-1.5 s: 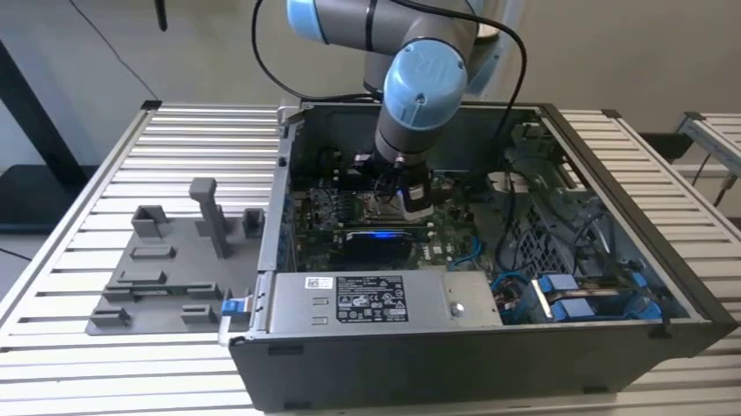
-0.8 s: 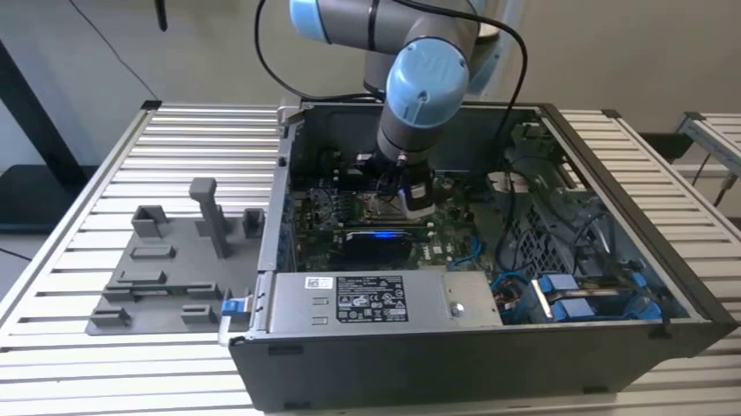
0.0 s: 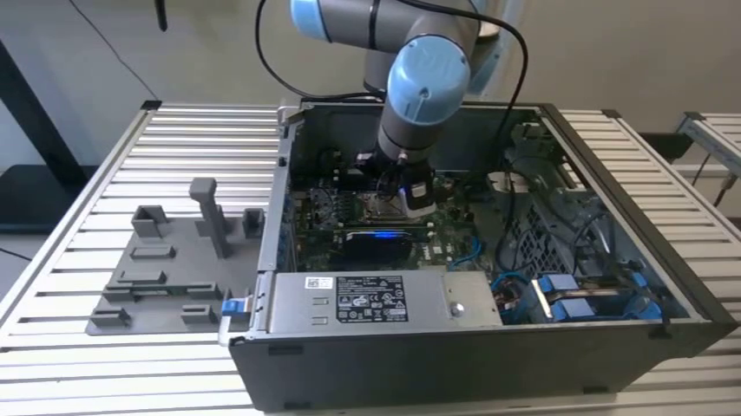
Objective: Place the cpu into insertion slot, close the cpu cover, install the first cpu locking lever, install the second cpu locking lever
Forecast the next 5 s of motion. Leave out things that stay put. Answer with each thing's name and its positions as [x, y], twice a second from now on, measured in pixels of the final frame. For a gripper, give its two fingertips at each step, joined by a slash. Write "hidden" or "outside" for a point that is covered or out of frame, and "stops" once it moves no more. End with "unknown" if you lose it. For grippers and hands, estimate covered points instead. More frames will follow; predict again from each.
gripper: [388, 190]/[388, 190] [388, 191]/[388, 191] [388, 189]/[388, 189] [383, 183]/[383, 183] [372, 183]/[371, 183] [367, 185]/[366, 185] stops

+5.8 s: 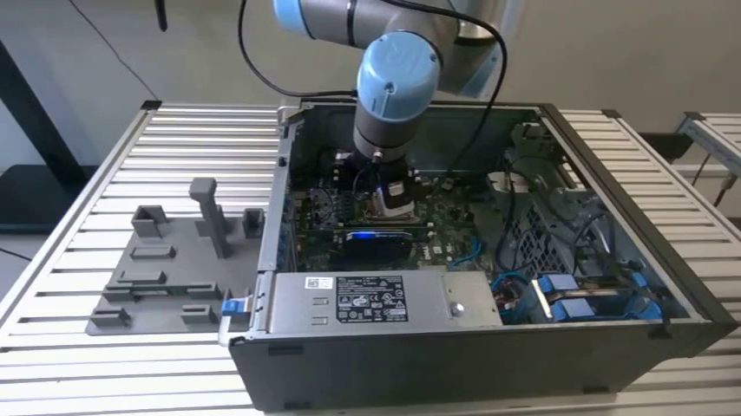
metal cpu locking lever: [372, 186] [373, 187] [375, 187] [376, 188] [377, 188] [379, 188] [380, 189] [382, 189] stops
gripper: [369, 190]/[369, 190] [370, 190]/[370, 190] [372, 190]/[371, 190] [373, 190]/[373, 190] [375, 191]/[375, 190] [377, 191]/[377, 191] [379, 191]/[379, 191] [381, 191]/[381, 191] [383, 191]/[383, 191] stops

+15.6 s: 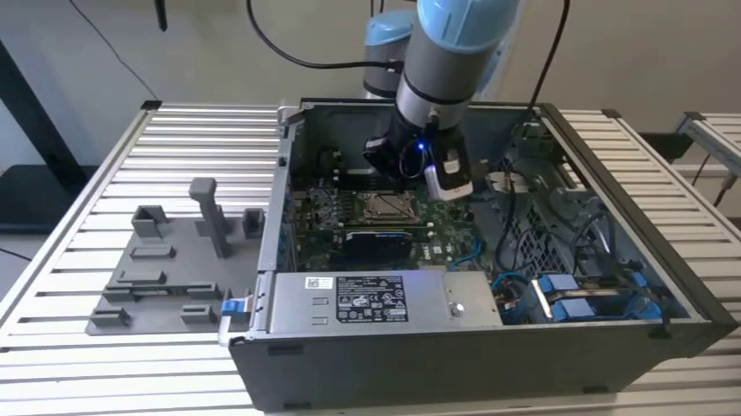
gripper: [401, 190]/[400, 190] [399, 191]/[399, 191] [397, 192]/[396, 192] [392, 193]/[392, 193] [387, 194]/[387, 194] [383, 196]/[383, 196] [378, 197]/[377, 197] [374, 199]/[373, 199] [371, 201]/[370, 201] stops

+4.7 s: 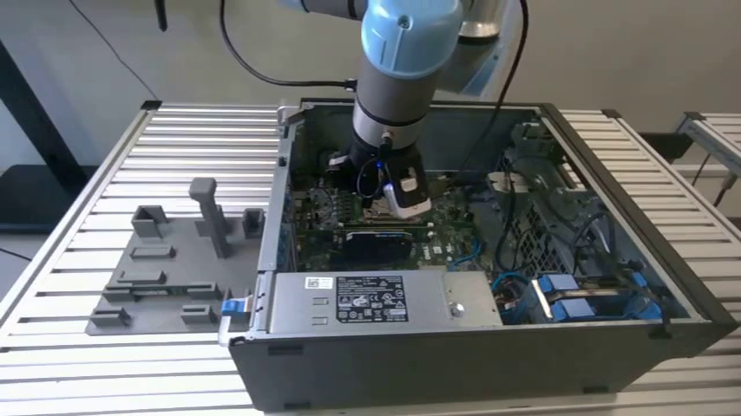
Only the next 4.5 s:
gripper: [368, 205]/[368, 205] [368, 197]/[368, 197] [372, 191]/[372, 191] [374, 192]/[374, 192] [380, 192]/[379, 192] [381, 192]/[381, 192] [382, 193]/[381, 193] [382, 195]/[381, 195] [380, 200]/[379, 199] [375, 203]/[374, 203]

